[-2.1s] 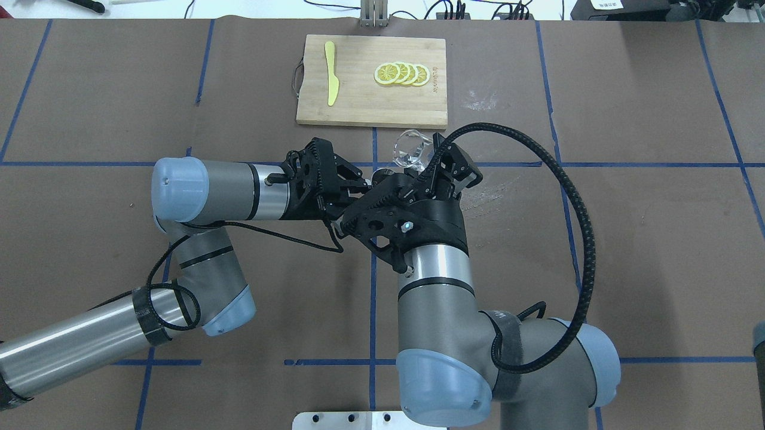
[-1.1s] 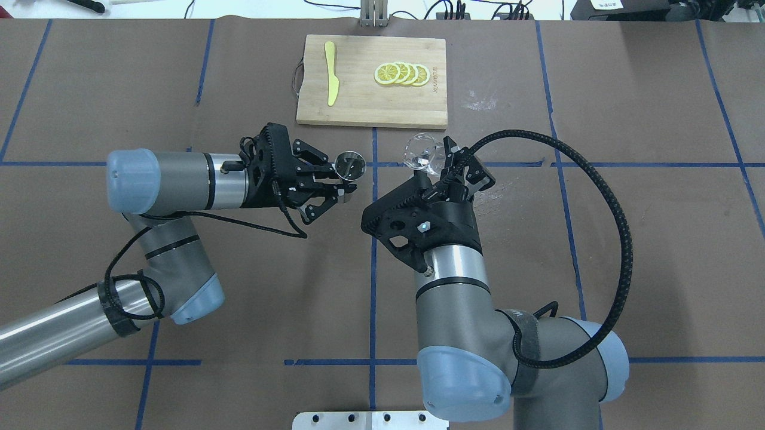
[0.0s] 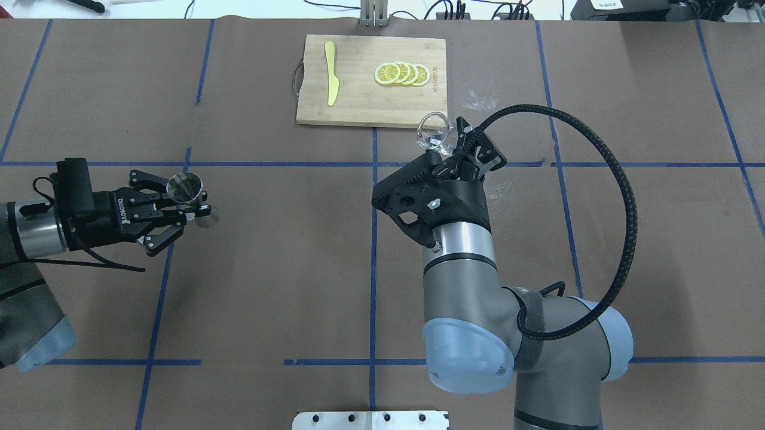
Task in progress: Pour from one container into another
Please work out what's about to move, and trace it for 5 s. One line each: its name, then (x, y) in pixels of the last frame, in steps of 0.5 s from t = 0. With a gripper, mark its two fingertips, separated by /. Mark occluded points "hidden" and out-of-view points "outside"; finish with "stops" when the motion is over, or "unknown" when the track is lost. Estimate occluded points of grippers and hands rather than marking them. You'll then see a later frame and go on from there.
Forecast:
steel jigger: (192, 198) (144, 200) (101, 203) (90, 207) (79, 210) (68, 214) (91, 220) (99, 224) (114, 230) (125, 238) (129, 242)
robot's left gripper: (208, 198)/(212, 209) (144, 192)/(149, 202) (121, 204)/(126, 211) (120, 221)/(127, 227) (88, 207)/(98, 211) (78, 208)/(88, 211) (104, 214)/(114, 217) (107, 218)/(117, 222) (124, 225)/(134, 229) (136, 233)/(145, 238) (142, 240)/(150, 244)

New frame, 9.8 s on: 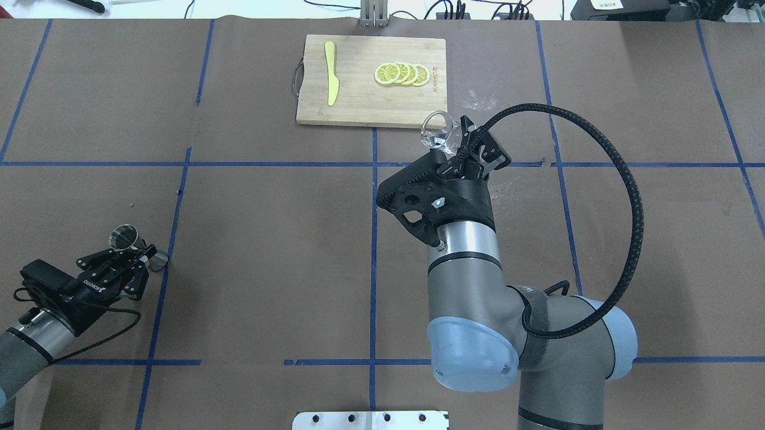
robot's left gripper: (146, 243)/(155, 247) (146, 243)/(155, 247) (144, 242)/(157, 248) (142, 241)/(159, 249) (125, 236)/(162, 254) (113, 223)/(153, 238) (108, 215)/(149, 229) (108, 195)/(149, 217) (45, 131)/(84, 167) outside outside

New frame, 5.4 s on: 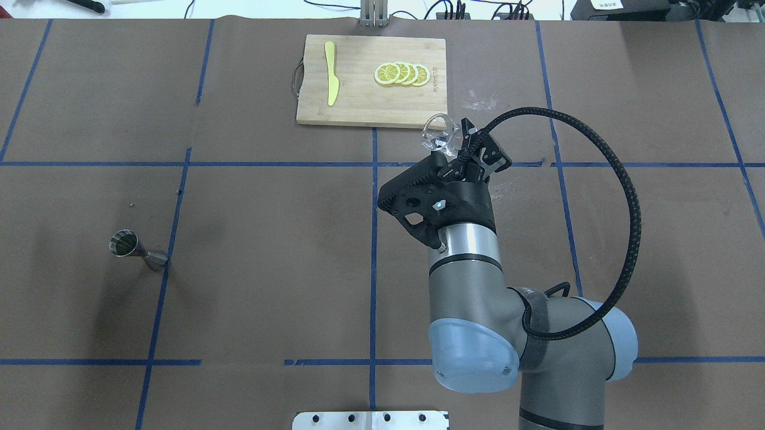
small clear glass cup: (441, 134) (441, 134) (446, 137) (458, 143) (484, 151) (518, 165) (549, 183) (567, 204) (576, 215) (579, 225) (584, 233)
robot's right gripper: (438, 138)/(465, 120) (438, 137)/(465, 120) (441, 139)/(468, 121) (455, 144)/(483, 127) (473, 148)/(502, 134) (504, 162)/(534, 154) (533, 179)/(562, 176) (551, 195)/(577, 194) (558, 205)/(583, 206) (559, 218)/(583, 219) (564, 227)/(587, 228)

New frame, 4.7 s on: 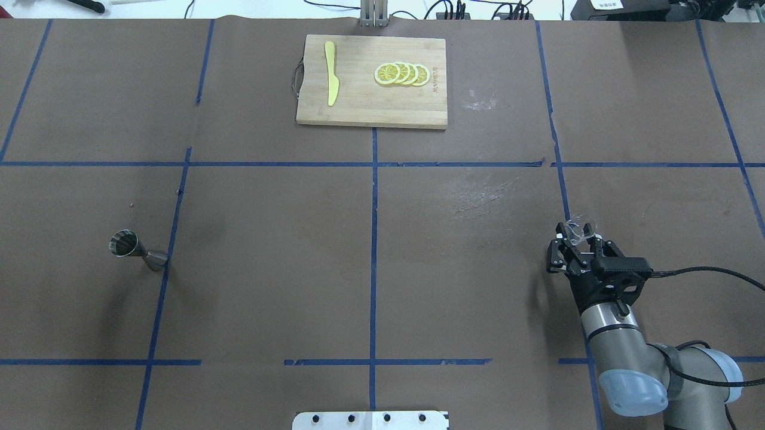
robot's right gripper: (560, 223)/(584, 224) (567, 228)/(591, 229) (571, 231)/(595, 231) (564, 234)/(605, 235) (564, 232)/(608, 233) (568, 224)/(614, 225) (567, 218)/(615, 218) (578, 177)/(628, 175) (625, 150)/(674, 143) (736, 158)/outside outside

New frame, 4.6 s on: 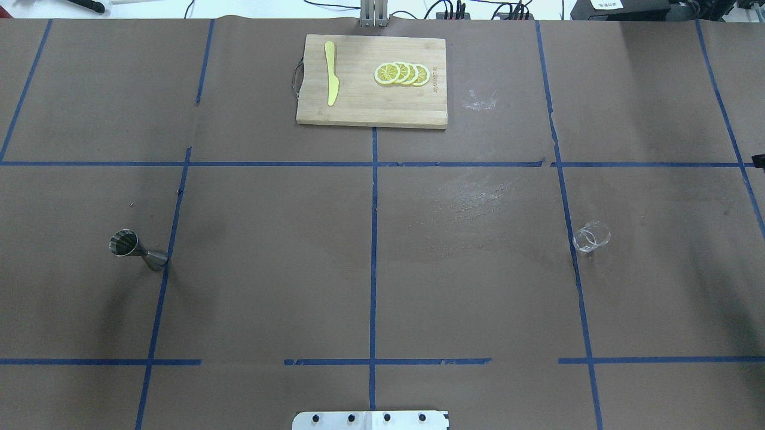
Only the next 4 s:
robot's right gripper: (763, 160)/outside outside outside outside outside outside stops

